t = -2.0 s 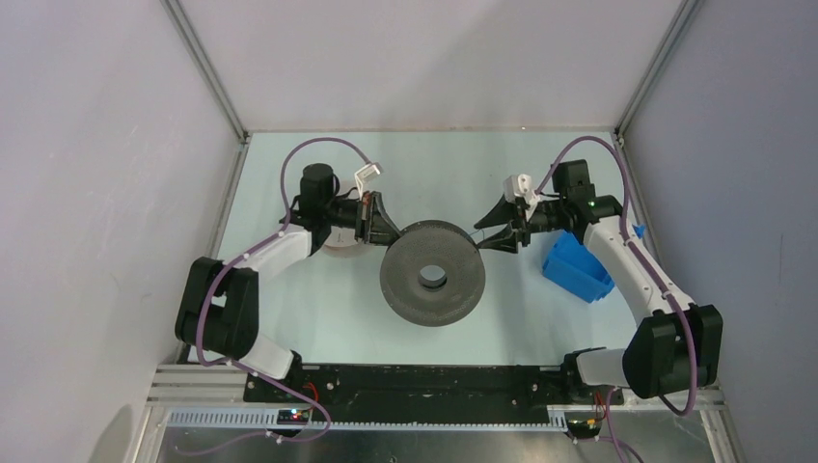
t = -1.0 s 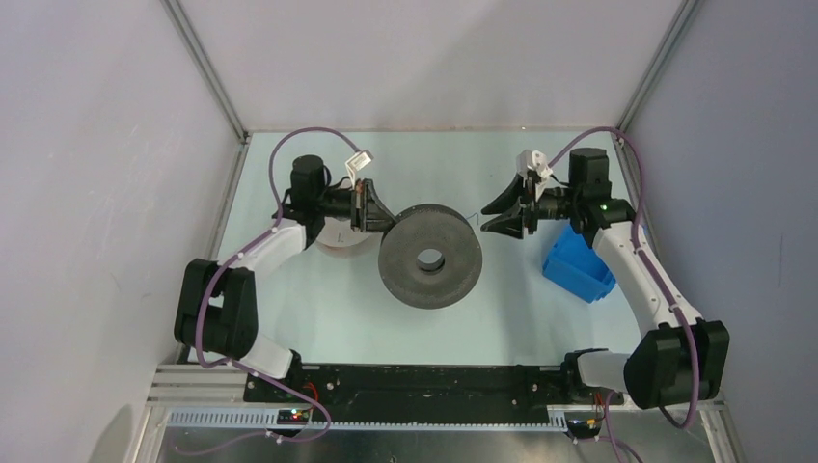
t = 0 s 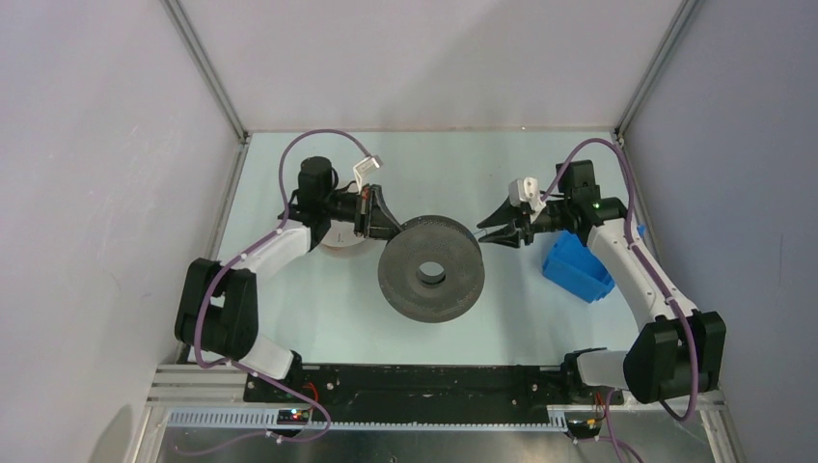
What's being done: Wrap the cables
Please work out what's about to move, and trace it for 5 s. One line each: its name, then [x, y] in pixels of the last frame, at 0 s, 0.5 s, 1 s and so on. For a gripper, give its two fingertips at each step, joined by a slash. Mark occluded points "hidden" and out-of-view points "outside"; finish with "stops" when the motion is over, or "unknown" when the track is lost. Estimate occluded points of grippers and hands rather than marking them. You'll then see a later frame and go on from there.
dark grey spool: [431, 269] [433, 258] [436, 238] [434, 226] [432, 218] [432, 216] [432, 215] [432, 215] [434, 217] [441, 215] [456, 206]
thin blue cable: [438, 260] [441, 255] [440, 238] [437, 227] [436, 219] [435, 217] [435, 217] [435, 218] [435, 220] [440, 221] [450, 219]
robot's left gripper: [409, 238]/[409, 238] [409, 228]/[409, 228] [408, 209]/[408, 209] [407, 195]/[407, 195] [404, 185]/[404, 185] [404, 184]/[404, 184] [403, 183]/[403, 183] [405, 187]/[405, 187] [404, 189]/[404, 189] [401, 189]/[400, 188] [394, 186]/[393, 185]
robot's right gripper: [478, 238]/[477, 228] [477, 236]/[477, 236] [470, 228]/[470, 228] [456, 209]/[456, 209] [464, 204]/[465, 202] [475, 198]/[479, 191] [498, 188]/[503, 182] [478, 203]/[482, 198] [464, 208]/[464, 208] [474, 204]/[474, 204] [487, 195]/[487, 195]

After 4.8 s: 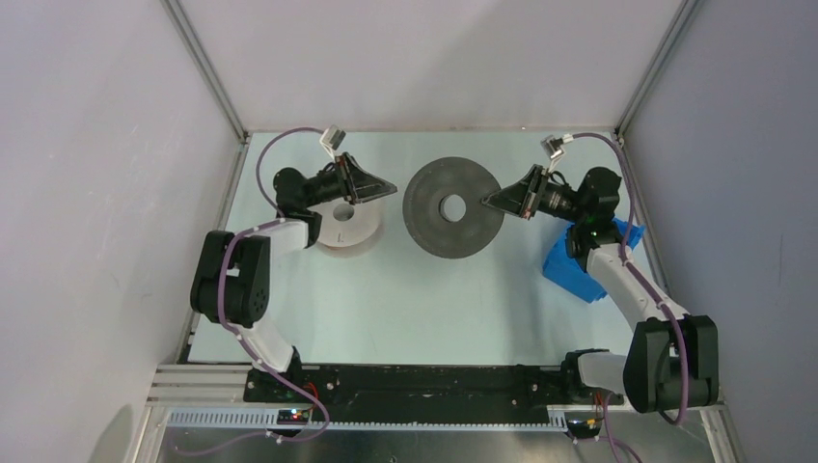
robot's left gripper: [396, 187]/[395, 186] [386, 184]/[385, 183] [377, 198]/[379, 197] [366, 216]/[373, 216] [384, 240]/[391, 240] [397, 246]/[404, 245] [407, 245]/[413, 244] [411, 244]/[411, 244] [408, 225]/[408, 225] [411, 218]/[411, 218] [409, 225]/[409, 225]

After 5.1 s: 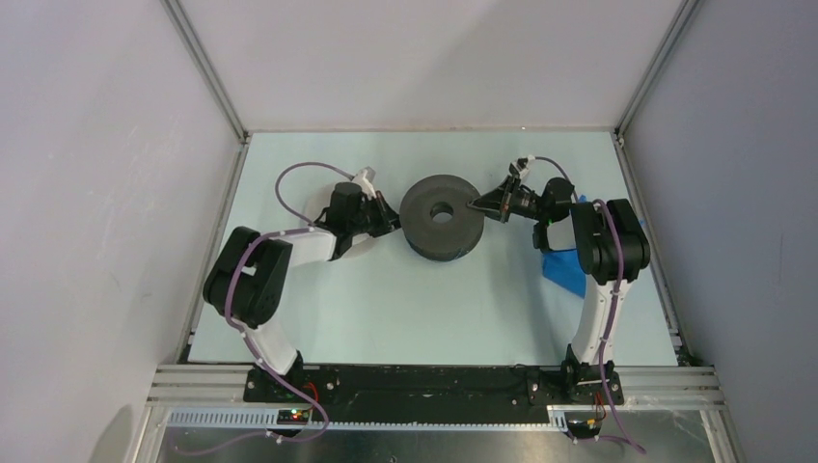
robot's left gripper: [407, 222]/[407, 222] [407, 218]/[407, 218] [403, 219]/[406, 218] [394, 214]/[400, 212] [392, 208]/[399, 206] [399, 229]/[409, 226] [412, 230]/[413, 229] [418, 217]/[418, 217] [418, 216]/[418, 216] [413, 215]/[413, 215] [416, 209]/[416, 209]
robot's right gripper: [468, 203]/[468, 203] [466, 206]/[466, 206] [466, 209]/[466, 209] [466, 211]/[466, 211] [465, 210]/[465, 210] [465, 209]/[465, 209] [466, 209]/[466, 209] [474, 203]/[475, 208] [486, 201]/[493, 208] [466, 210]/[476, 203] [443, 245]/[452, 229]

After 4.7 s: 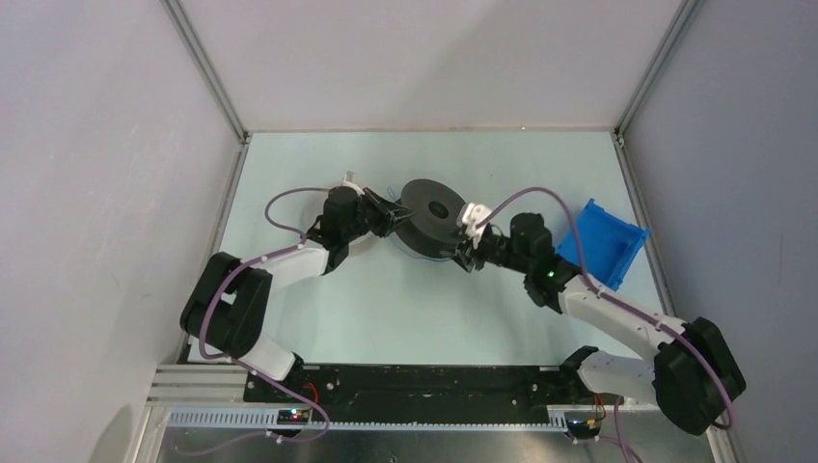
dark grey spool: [432, 219] [436, 219] [436, 226] [440, 239] [438, 243] [437, 241] [439, 240] [440, 240] [436, 239] [431, 237] [425, 237]
robot's left gripper: [414, 210]/[414, 210] [419, 215]/[419, 215] [417, 230]/[417, 230] [419, 250]/[419, 250] [418, 257]/[418, 257] [420, 255]/[420, 255] [423, 255]/[423, 255] [423, 255]/[423, 255] [423, 255]/[423, 255] [420, 253]/[420, 253] [411, 244]/[411, 244]
robot's right gripper: [441, 248]/[449, 233] [463, 217]/[475, 204] [467, 202]/[479, 188] [460, 193]/[471, 179] [454, 207]/[464, 205] [456, 227]/[463, 210] [462, 208]/[472, 196] [460, 204]/[470, 205] [454, 203]/[461, 205] [464, 197]/[464, 197] [485, 182]/[485, 182]

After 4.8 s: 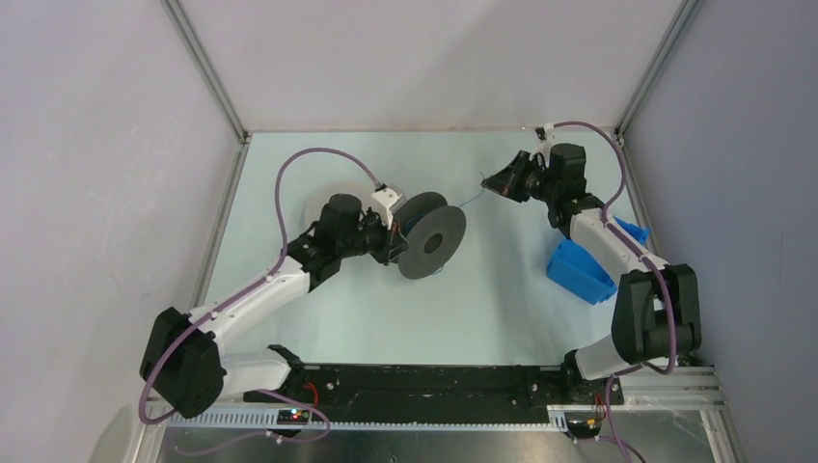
dark grey spool: [427, 235] [420, 242] [414, 248] [413, 245] [413, 239] [416, 240] [428, 244] [431, 246] stops
thin blue cable: [438, 225] [433, 232] [428, 240] [424, 249] [421, 250] [414, 252] [421, 251] stops
robot's left gripper: [411, 245]/[411, 245] [408, 239]/[408, 239] [401, 226]/[401, 226] [393, 221]/[393, 221] [391, 219]/[391, 219] [395, 219]/[395, 219] [410, 224]/[410, 224] [413, 225]/[414, 224] [403, 225]/[406, 223] [382, 209]/[387, 207] [375, 227]/[381, 225]
robot's right gripper: [483, 182]/[483, 182] [485, 187]/[485, 187] [484, 201]/[484, 201] [487, 225]/[487, 225] [477, 268]/[477, 268] [424, 296]/[424, 296] [397, 246]/[397, 246] [403, 229]/[403, 229] [406, 224]/[406, 224] [398, 220]/[398, 220] [392, 205]/[392, 205]

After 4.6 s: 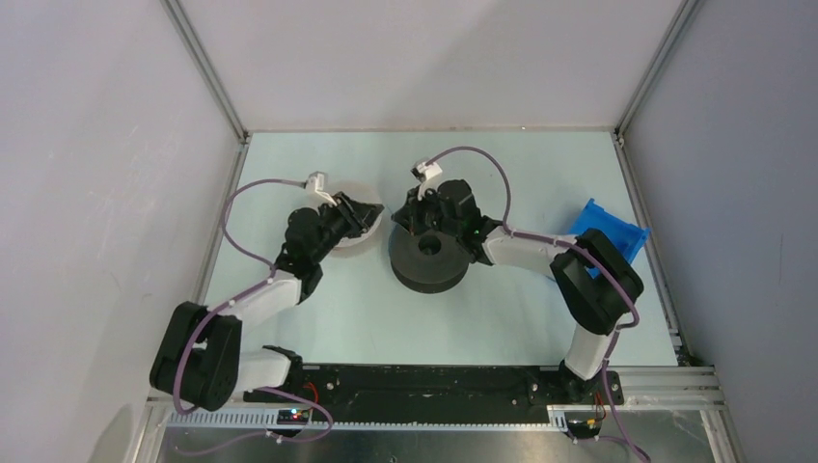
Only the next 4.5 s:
robot's left gripper: [376, 207]/[381, 206] [377, 230]/[383, 229] [392, 243]/[398, 242] stops
robot's right gripper: [393, 216]/[393, 216] [404, 203]/[404, 203] [446, 207]/[446, 207] [465, 225]/[465, 225] [471, 245]/[471, 245] [471, 248]/[473, 248] [476, 246]/[480, 248] [481, 245]/[485, 246] [468, 263]/[472, 265] [467, 261]/[469, 262]

